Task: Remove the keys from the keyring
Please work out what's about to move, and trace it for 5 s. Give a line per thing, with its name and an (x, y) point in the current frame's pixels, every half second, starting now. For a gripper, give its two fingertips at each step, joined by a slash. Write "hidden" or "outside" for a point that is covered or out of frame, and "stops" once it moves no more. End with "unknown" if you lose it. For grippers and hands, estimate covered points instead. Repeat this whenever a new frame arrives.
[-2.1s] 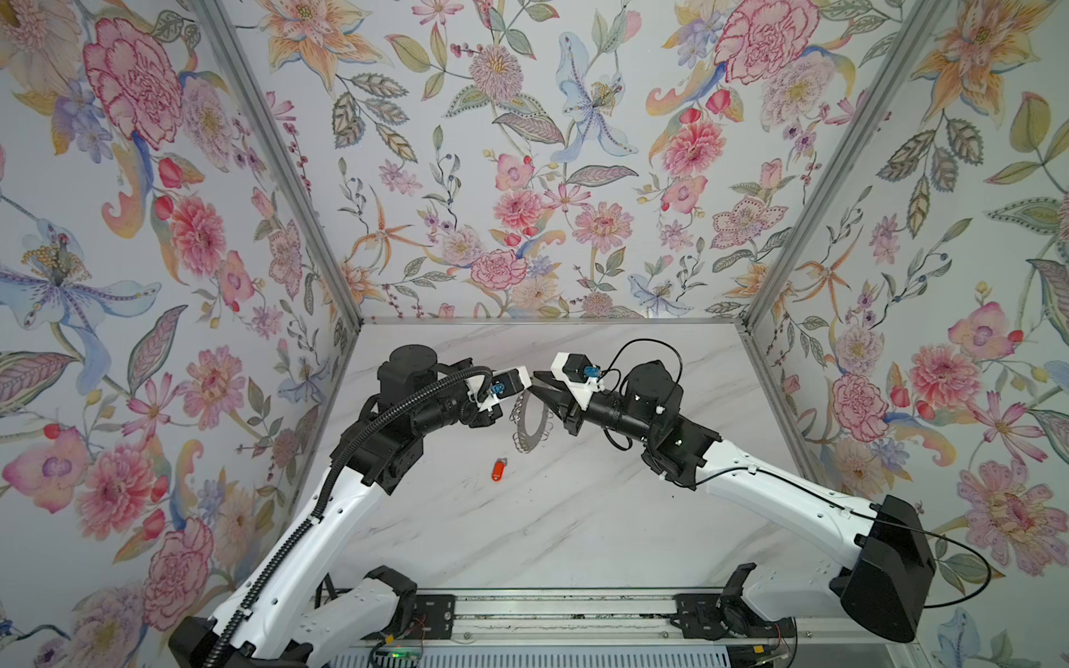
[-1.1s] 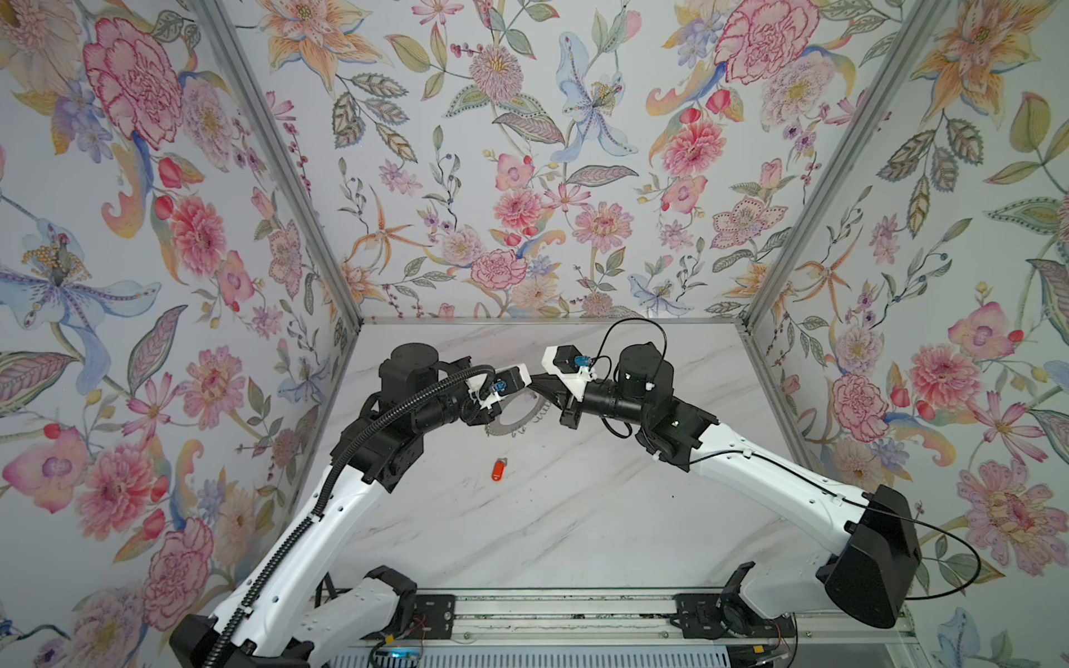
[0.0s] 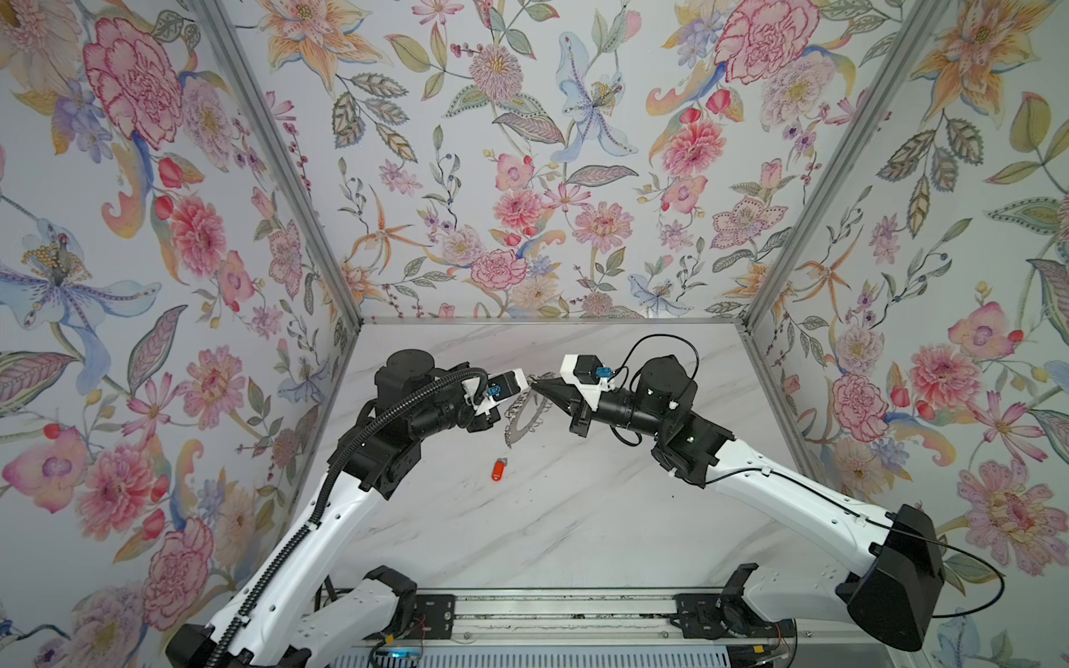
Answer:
large metal keyring disc with small rings: (526, 412) (531, 416) (534, 419) (529, 415) (526, 414) (518, 416) (504, 407) (518, 414) (506, 416) (511, 392) (509, 404)
robot's right gripper: (534, 385)/(534, 385) (532, 389)/(532, 389) (534, 391)/(534, 391) (534, 392)/(534, 392) (533, 392)/(533, 392) (523, 391)/(523, 391) (508, 385)/(509, 384) (530, 405)/(538, 385) (538, 405)/(546, 386) (525, 399)/(531, 385) (512, 391)/(517, 383)

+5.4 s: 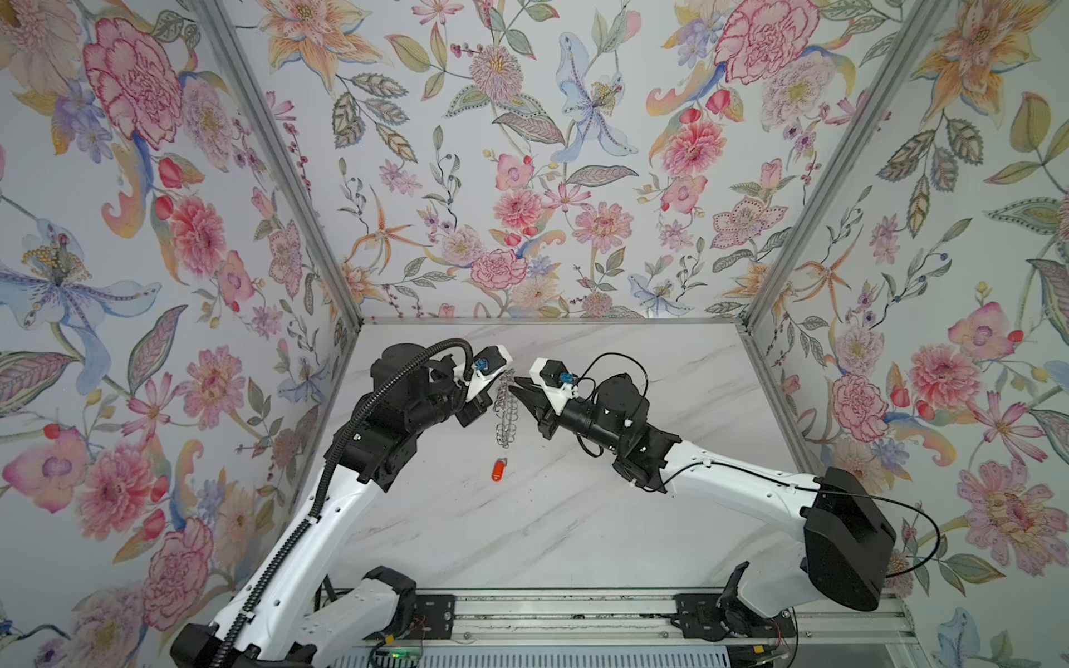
large metal keyring disc with small rings: (506, 411) (507, 408) (508, 405) (506, 406) (503, 409) (504, 420) (511, 428) (523, 426) (528, 425) (532, 422) (534, 415)
robot's left gripper: (503, 369)/(504, 371) (503, 369)/(504, 371) (504, 370)/(505, 372) (504, 370)/(506, 372) (502, 373)/(503, 375) (511, 381)/(512, 383) (516, 395)/(517, 397) (523, 391)/(524, 393) (530, 389)/(531, 391) stops
robot's right gripper: (510, 386)/(514, 380) (506, 386)/(509, 381) (508, 383)/(510, 378) (509, 377)/(509, 377) (506, 380)/(506, 380) (511, 388)/(511, 388) (514, 406)/(516, 402) (537, 422)/(542, 407) (541, 410)/(548, 398) (535, 406)/(540, 398) (534, 397)/(536, 393)

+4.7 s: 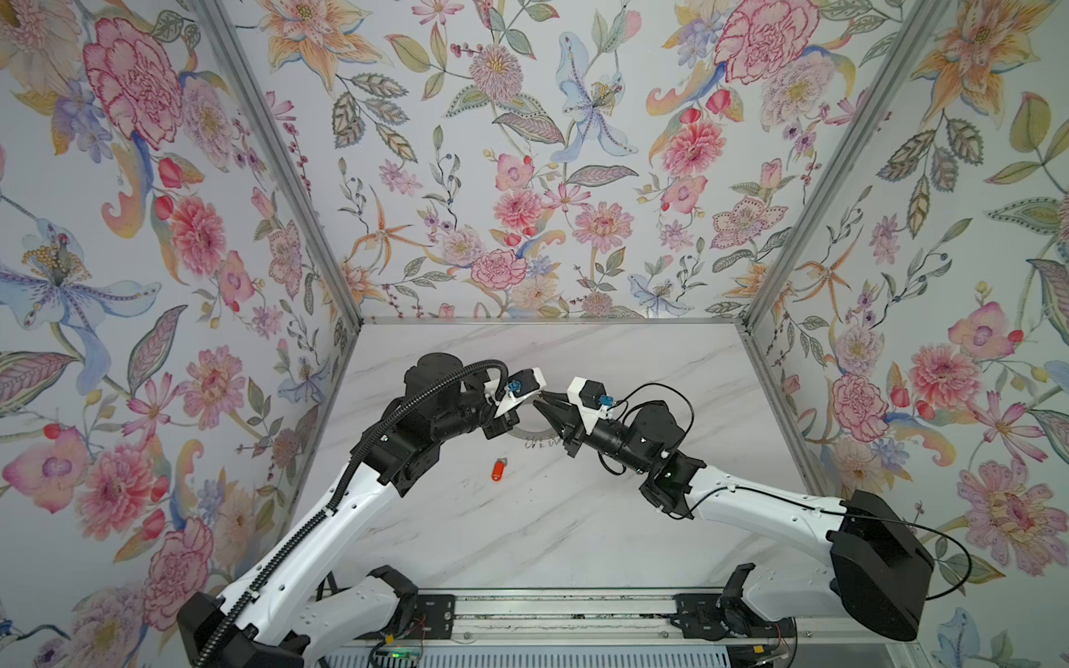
large metal keyring disc with small rings: (534, 419) (533, 415) (528, 422) (529, 424) (528, 423) (528, 423) (528, 429) (532, 442) (541, 437) stops
robot's left gripper: (535, 386)/(536, 388) (535, 386)/(536, 388) (534, 386)/(536, 388) (534, 386)/(535, 388) (534, 386)/(535, 388) (531, 382)/(532, 385) (531, 394)/(532, 396) (540, 412)/(540, 414) (543, 412)/(544, 414) stops
robot's right gripper: (534, 401)/(539, 394) (533, 397)/(536, 393) (535, 395)/(538, 391) (535, 397)/(537, 393) (536, 396)/(536, 395) (533, 391)/(533, 391) (532, 402)/(532, 402) (539, 419)/(539, 419) (554, 415)/(557, 406) (561, 438)/(568, 424) (552, 425)/(558, 416)

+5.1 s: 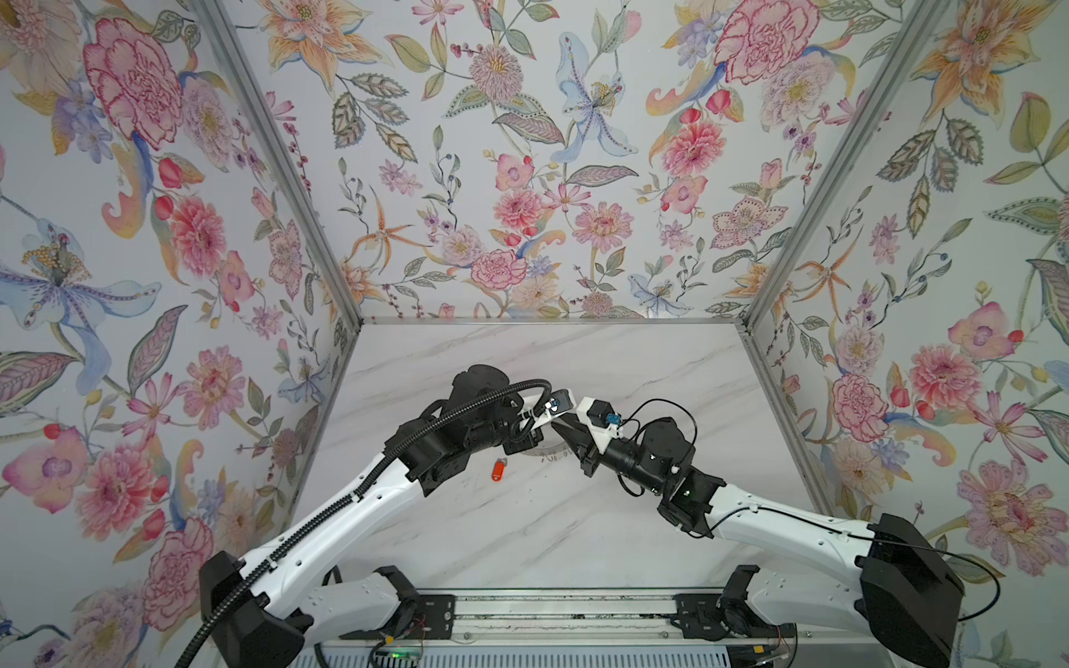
robot's right gripper: (551, 422)/(557, 414) (551, 416)/(554, 411) (552, 411)/(553, 410) (553, 412)/(553, 412) (547, 415)/(547, 415) (545, 423)/(545, 423) (554, 425)/(559, 414) (576, 422)/(582, 409) (577, 407)/(583, 394) (563, 409)/(567, 397) (563, 414)/(566, 402)

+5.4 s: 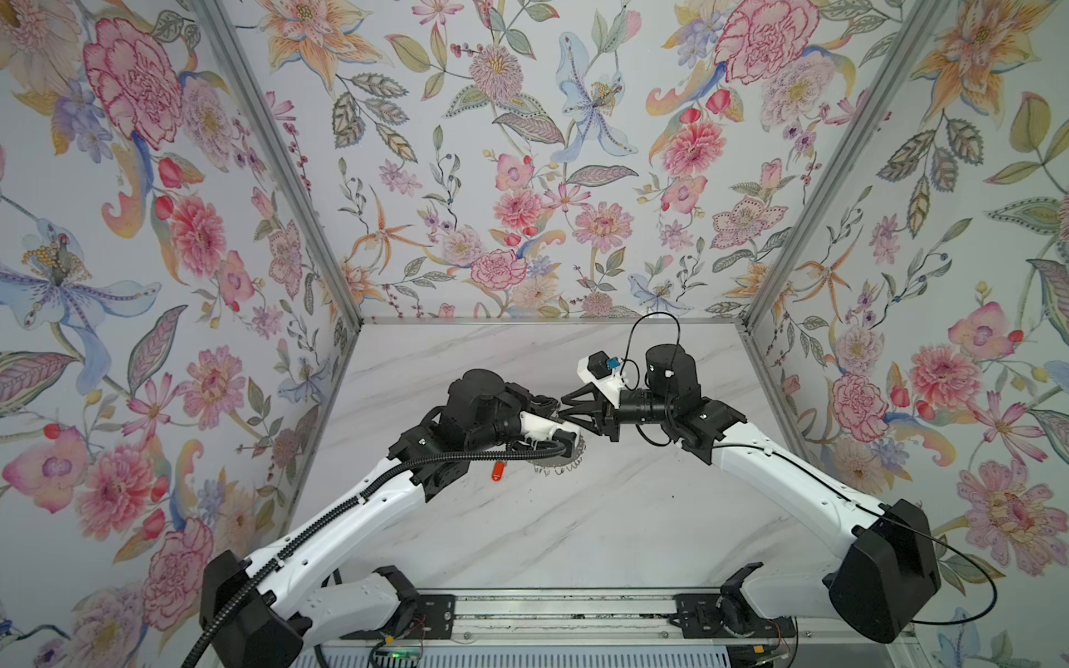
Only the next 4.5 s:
robot's left gripper: (556, 401)/(556, 403) (557, 399)/(557, 401) (554, 397)/(554, 399) (559, 398)/(558, 400) (562, 391)/(562, 394) (562, 392)/(561, 394) (561, 391)/(561, 394) (559, 389)/(559, 391) (552, 382)/(552, 385) (539, 380)/(539, 382)

